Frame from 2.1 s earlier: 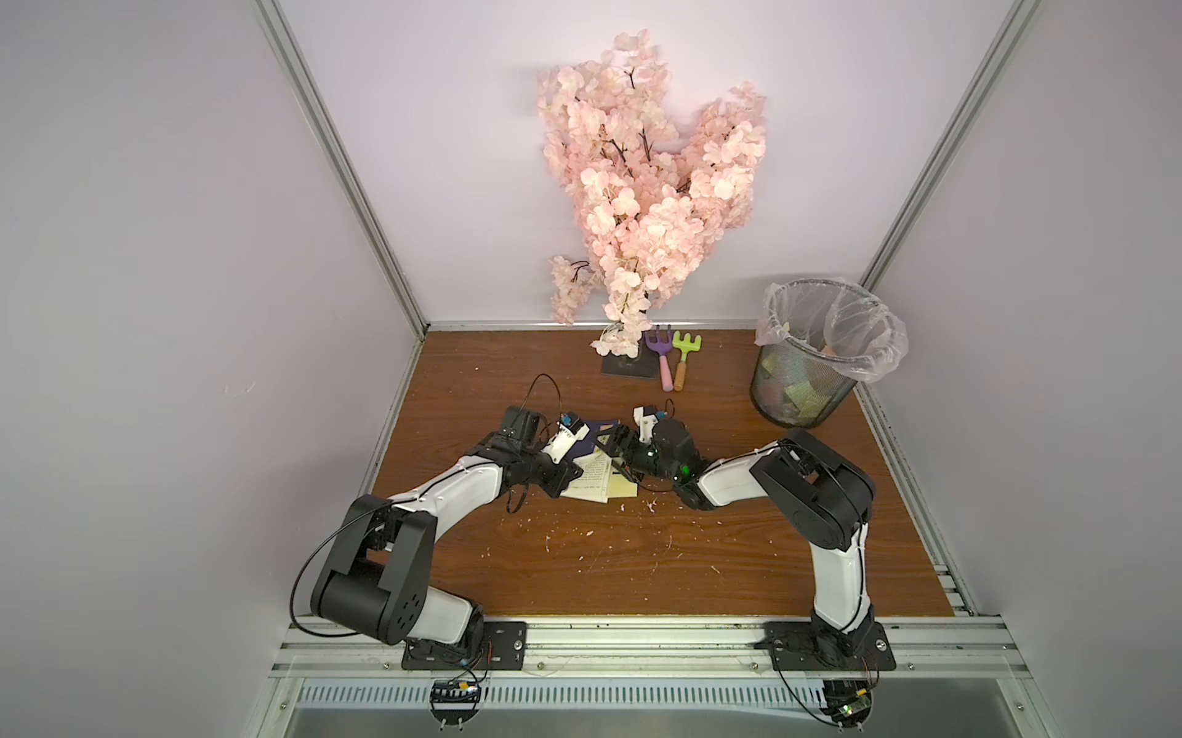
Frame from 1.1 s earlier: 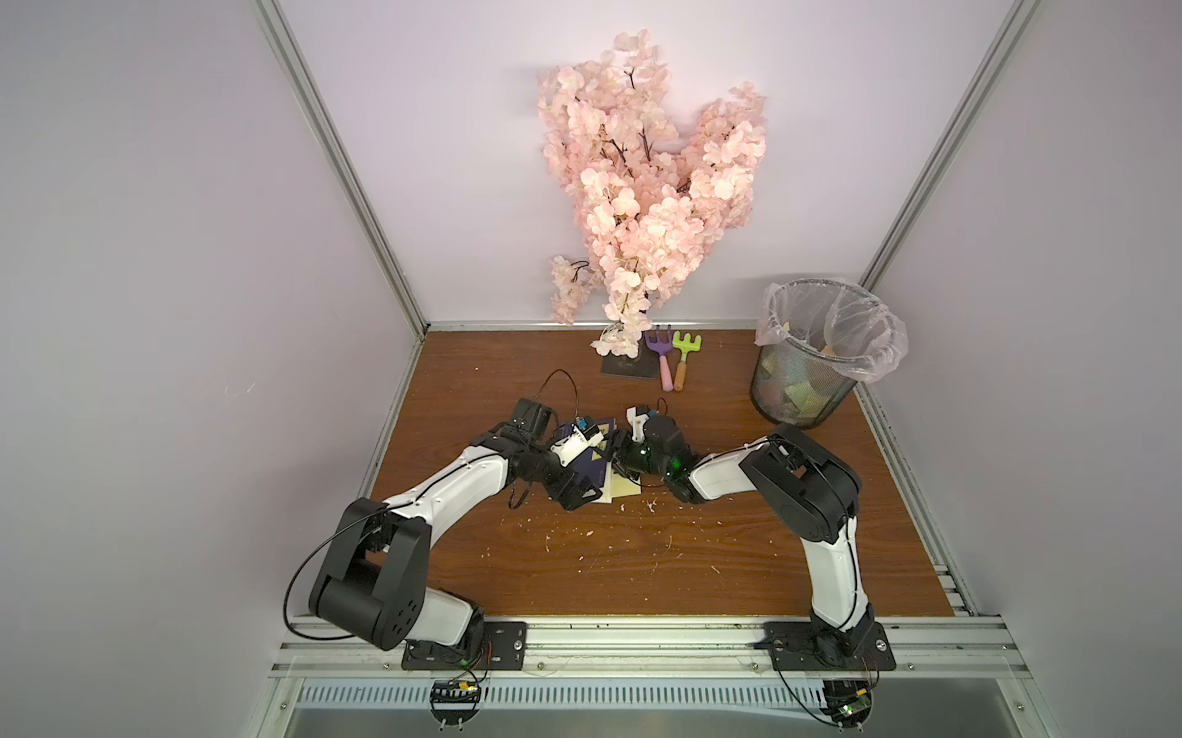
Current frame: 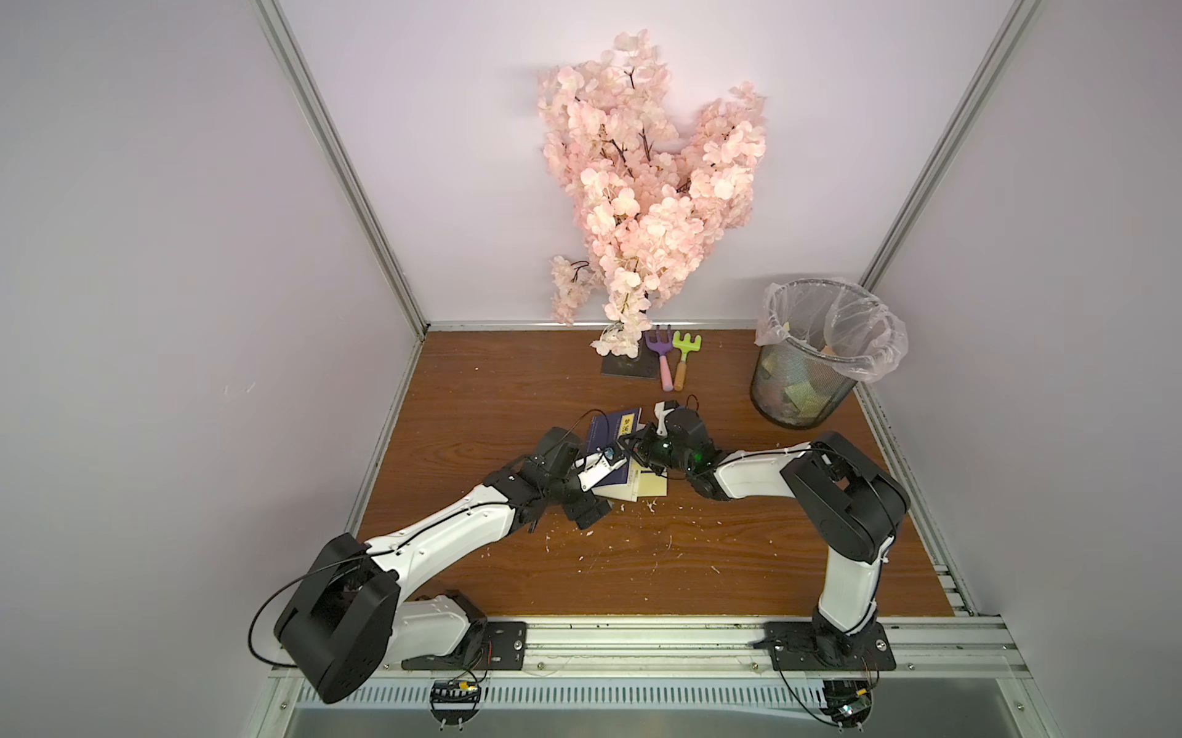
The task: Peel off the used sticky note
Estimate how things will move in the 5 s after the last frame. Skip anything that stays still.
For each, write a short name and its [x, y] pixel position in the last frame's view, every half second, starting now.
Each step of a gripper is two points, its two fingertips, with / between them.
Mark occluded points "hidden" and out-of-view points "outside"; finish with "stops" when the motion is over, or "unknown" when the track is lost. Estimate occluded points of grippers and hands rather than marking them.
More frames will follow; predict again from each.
robot's left gripper: [589, 463]/[612, 504] [604, 458]/[625, 499] [614, 469]/[619, 480] [615, 477]/[615, 478] [608, 467]/[608, 468] [609, 468]/[610, 469] [604, 467]/[605, 468] [562, 448]/[563, 449] stops
robot's right gripper: [618, 440]/[618, 440] [617, 440]/[617, 440] [618, 439]/[618, 440] [619, 440]/[626, 448] [633, 431]/[646, 442] [634, 473]/[637, 475] [622, 479]/[622, 479] [621, 480]/[621, 480] [615, 461]/[621, 464] [657, 466]/[671, 473] [644, 473]/[649, 477]

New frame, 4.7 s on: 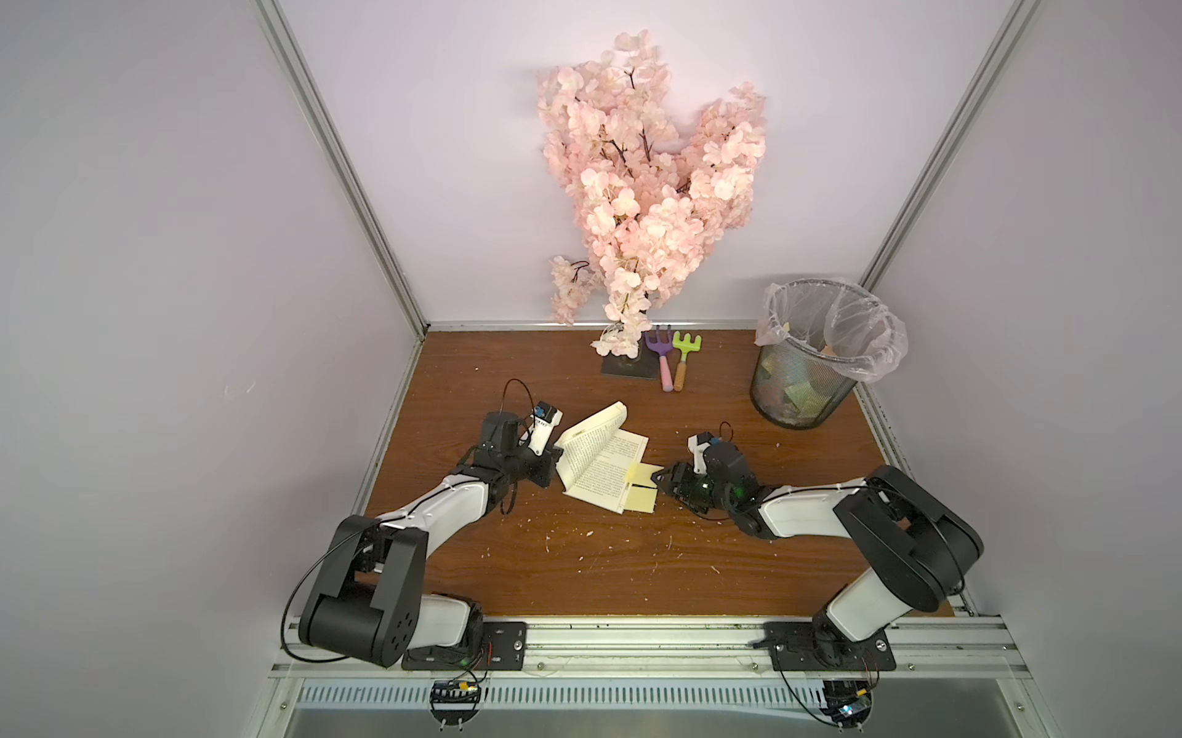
yellow sticky note: [643, 474] [643, 472] [646, 470] [651, 468] [656, 454] [677, 426] [750, 380] [851, 317] hidden hidden [794, 369]
yellow sticky note: [639, 500] [641, 498] [646, 494] [652, 494] [648, 509] [639, 526] [638, 526] [637, 528] [635, 528] [632, 528] hidden
robot's right gripper: [651, 478]/[664, 486] [646, 472]/[646, 472] [651, 470]/[651, 470] [656, 467]/[656, 467] [660, 468]/[660, 468] [664, 444]/[664, 444] [758, 367]/[758, 367] [855, 319]/[855, 319] [838, 293]/[865, 313] [730, 353]/[753, 363] [624, 494]/[644, 498]

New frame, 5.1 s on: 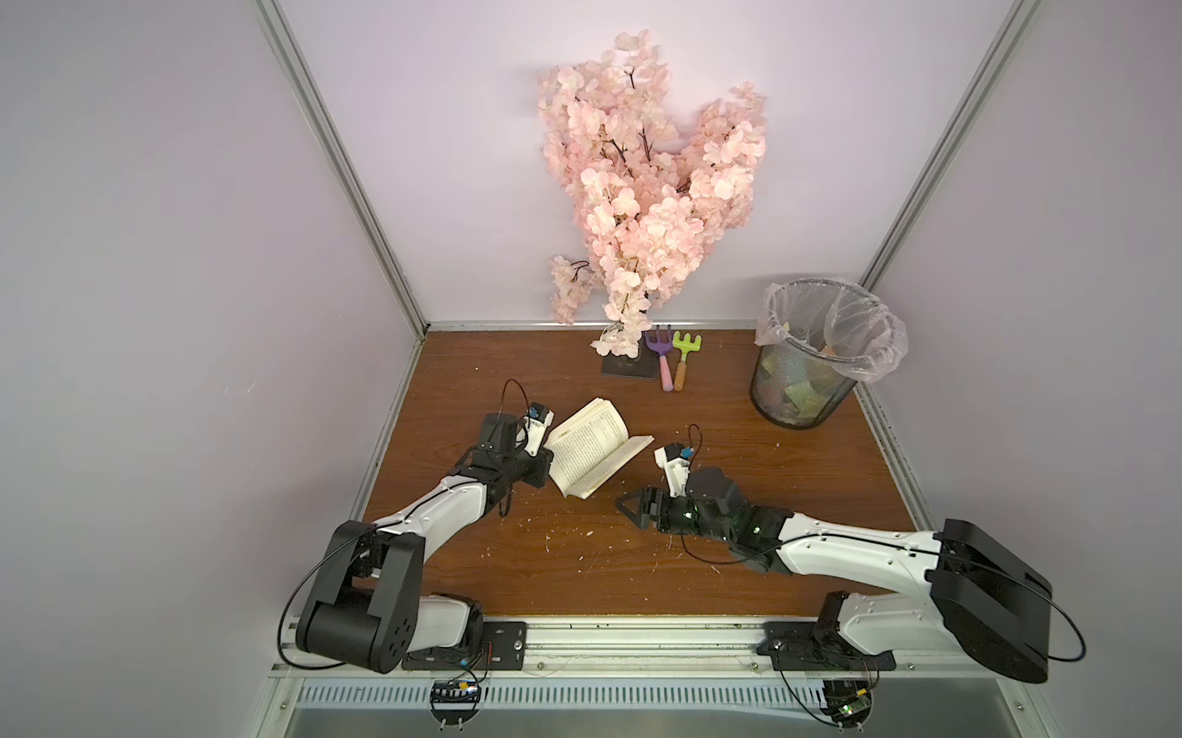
dark blue book: [595, 448] [582, 434] [576, 446] [571, 459] [566, 464] stops
yellow sticky note: hidden [606, 472] [602, 479] [599, 487] stops
robot's left gripper: [549, 452]/[549, 453] [545, 424]/[546, 425] [553, 453]/[554, 453] [562, 469]/[562, 469] [556, 477]/[557, 477] [548, 473]/[549, 473] [550, 473]/[550, 473] [550, 475]/[551, 475] stops
robot's right gripper: [617, 500]/[637, 504] [625, 473]/[647, 476] [599, 475]/[621, 477] [577, 476]/[596, 482] [573, 468]/[591, 476] [570, 474]/[589, 482] [563, 472]/[584, 482] [562, 470]/[582, 482] stops

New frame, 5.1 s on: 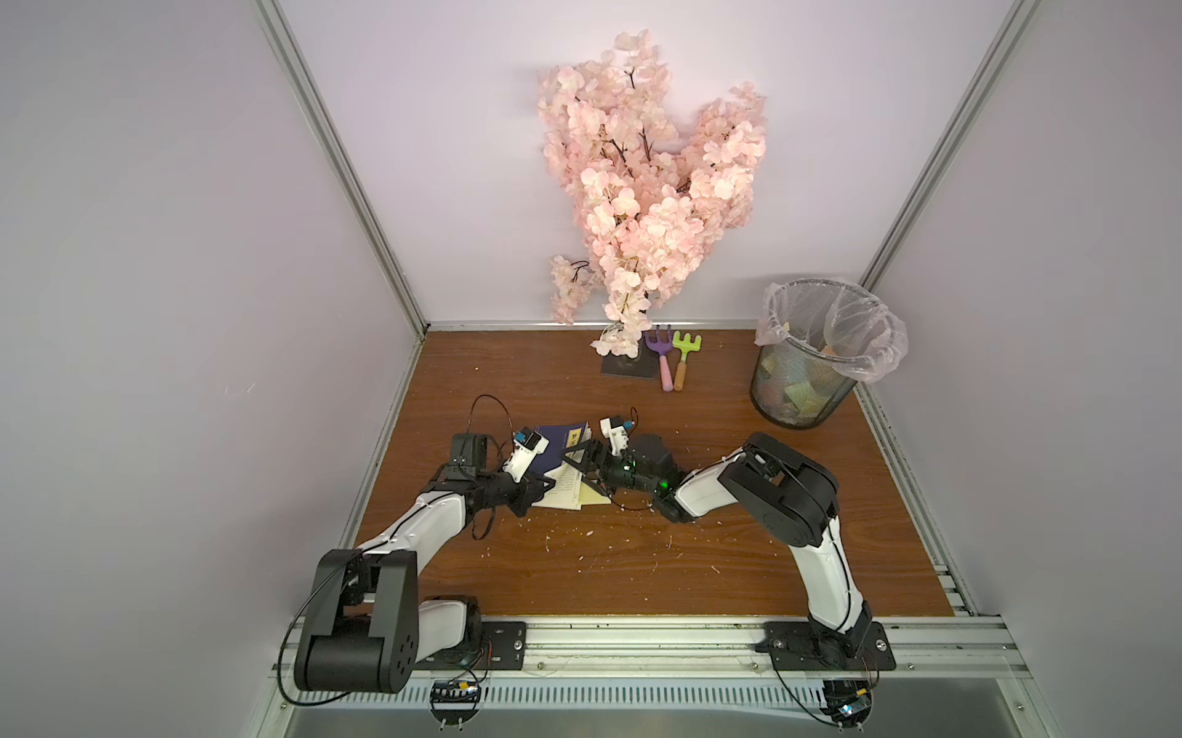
dark blue book: [558, 467] [561, 470] [561, 472] [571, 468] [586, 461] stops
yellow sticky note: [595, 493] [598, 496] [598, 496] [606, 498] [621, 493] [624, 494] [623, 494] [620, 498] [628, 498] [627, 496] [618, 499]
robot's left gripper: [554, 482]/[555, 483] [560, 490]/[561, 490] [552, 462]/[570, 486] [546, 470]/[569, 499] [571, 477]/[592, 518] [580, 466]/[602, 506] [587, 462]/[604, 492] [593, 473]/[594, 474] [596, 467]/[597, 468] [589, 463]/[590, 463] [556, 446]/[557, 446]
robot's right gripper: [559, 454]/[573, 470] [555, 440]/[567, 455] [569, 445]/[574, 450] [581, 439]/[581, 440] [597, 432]/[598, 432] [602, 434]/[602, 434] [601, 433]/[602, 433] [602, 432]/[609, 440] [622, 428]/[639, 440] [611, 475]/[611, 475] [606, 475]/[606, 475]

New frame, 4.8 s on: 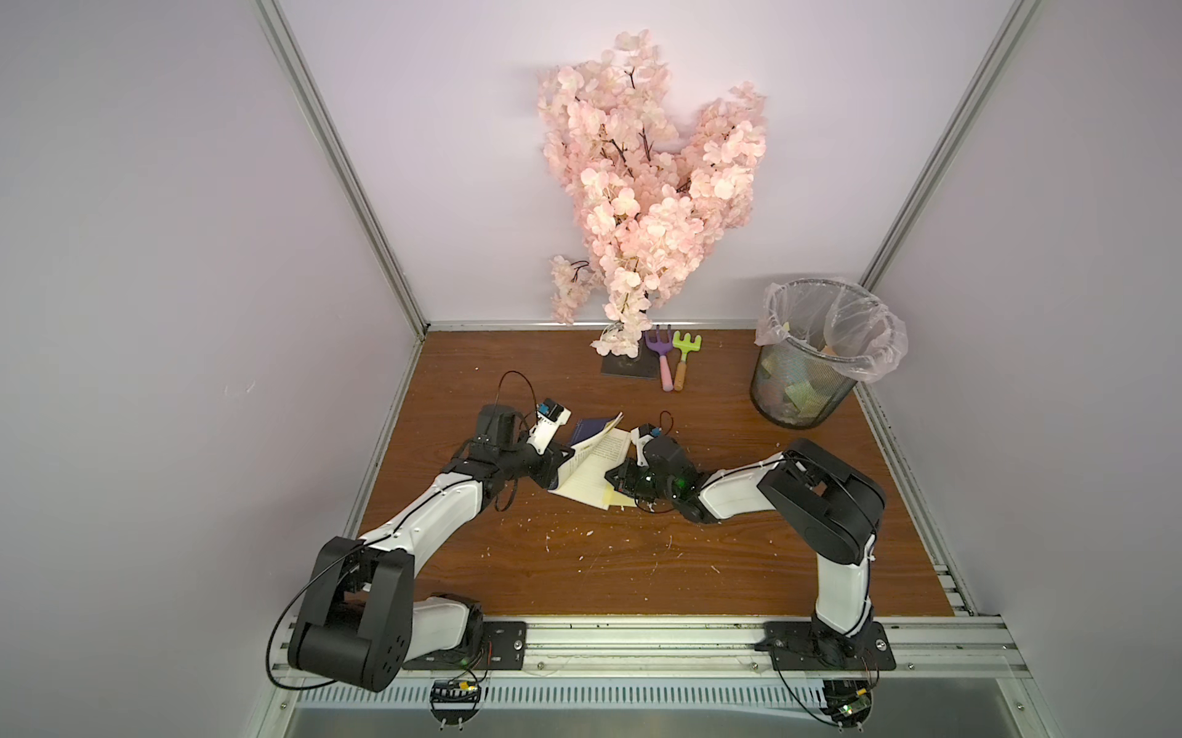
yellow sticky note: [621, 496] [615, 502] [615, 502] [615, 502] [621, 500] [628, 498] [630, 499] [623, 508] hidden hidden [646, 462]
robot's right gripper: [607, 475]/[607, 475] [603, 465]/[612, 468] [625, 487]/[642, 492] [610, 495]/[620, 499] [622, 493]/[622, 493] [637, 492]/[637, 492] [630, 491]/[630, 491] [624, 498]/[624, 498] [609, 520]/[609, 520] [602, 534]/[602, 534] [627, 476]/[627, 476]

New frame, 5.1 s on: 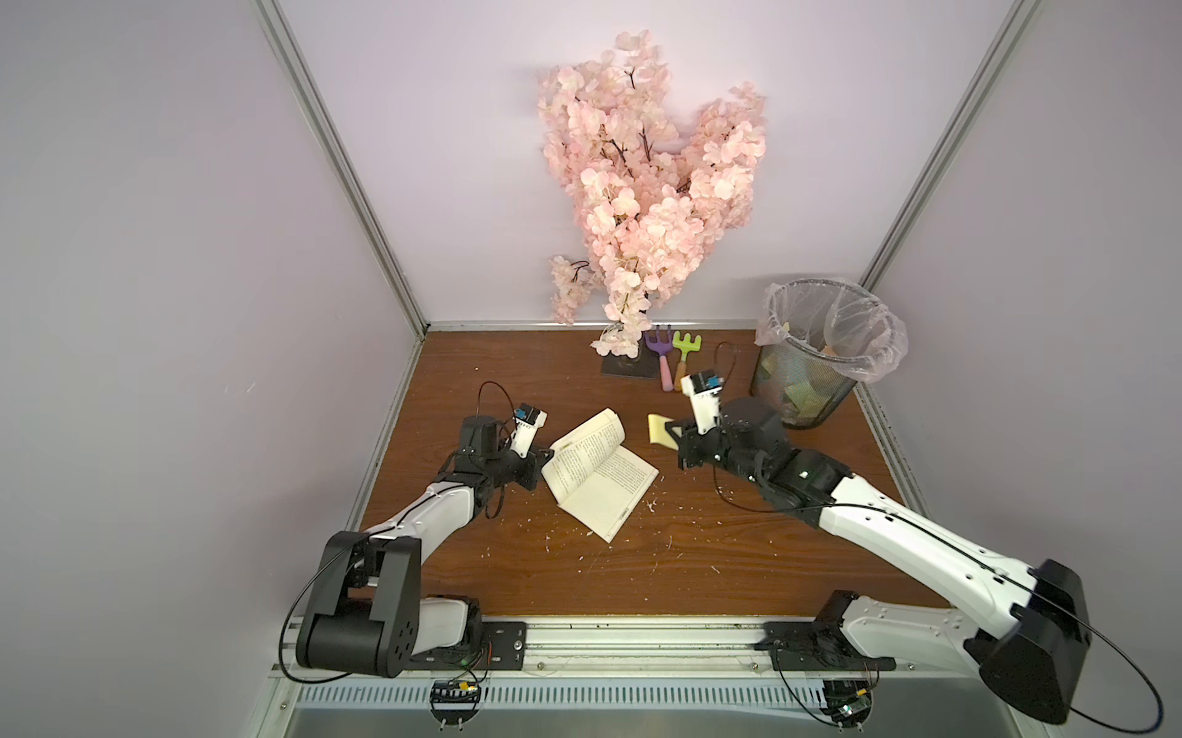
dark blue book: [598, 476] [598, 476] [600, 476] [603, 486] [602, 490] [601, 489] [608, 491] stops
yellow sticky note: [663, 432] [815, 310] [805, 372] [802, 393] stops
robot's left gripper: [551, 452]/[552, 453] [551, 453]/[552, 453] [553, 451]/[554, 452] [560, 453]/[570, 462] [558, 444]/[584, 478] [537, 472]/[547, 481] [551, 488]/[560, 500] [570, 504]/[580, 521] [504, 420]/[545, 435] [485, 436]/[529, 443] [476, 422]/[521, 425]
robot's right gripper: [663, 426]/[663, 426] [821, 308]/[821, 308] [826, 299]/[850, 308] [817, 267]/[858, 281] [708, 389]/[744, 394] [645, 506]/[674, 504] [619, 495]/[646, 503] [627, 462]/[654, 473] [699, 414]/[742, 411] [758, 426]/[806, 426] [761, 435]/[807, 434]

